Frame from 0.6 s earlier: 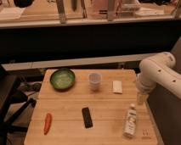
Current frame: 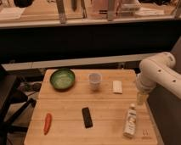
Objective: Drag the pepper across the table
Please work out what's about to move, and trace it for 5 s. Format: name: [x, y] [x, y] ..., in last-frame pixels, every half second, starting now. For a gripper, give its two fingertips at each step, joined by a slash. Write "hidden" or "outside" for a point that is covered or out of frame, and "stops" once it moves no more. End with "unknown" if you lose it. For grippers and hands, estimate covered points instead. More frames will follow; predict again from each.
robot's right gripper: [139, 104]/[134, 84] [139, 104]/[134, 84] [139, 104]/[134, 84] [137, 105]/[131, 84] [128, 105]/[120, 85] [119, 106]/[109, 86] [109, 106]/[97, 88] [100, 107]/[87, 90] [93, 108]/[78, 93] [88, 110]/[71, 97] [83, 112]/[66, 101]

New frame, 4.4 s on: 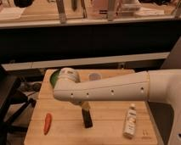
robot's right gripper: [89, 110]/[73, 96] [85, 112]/[68, 100] [81, 114]/[64, 103] [78, 116]/[60, 107] [75, 117]/[57, 109] [73, 117]/[54, 111] [70, 117]/[51, 113] [68, 117]/[48, 113] [66, 116]/[47, 113] [64, 115]/[45, 112] [64, 115]/[45, 112]

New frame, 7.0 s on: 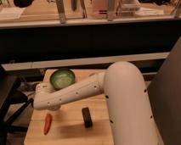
red pepper: [48, 124] [48, 124] [48, 124] [48, 124] [48, 124] [48, 124] [46, 122] [49, 120] [51, 118] [54, 117] [58, 115]
robot's right gripper: [61, 109]/[54, 108] [64, 110]/[46, 107] [60, 111]/[40, 108] [57, 114]/[36, 114] [55, 123]/[35, 123] [50, 121]/[41, 121] [48, 119]/[46, 119] [52, 117]/[50, 116] [54, 115]/[52, 115] [57, 113]/[55, 113] [61, 112]/[59, 111]

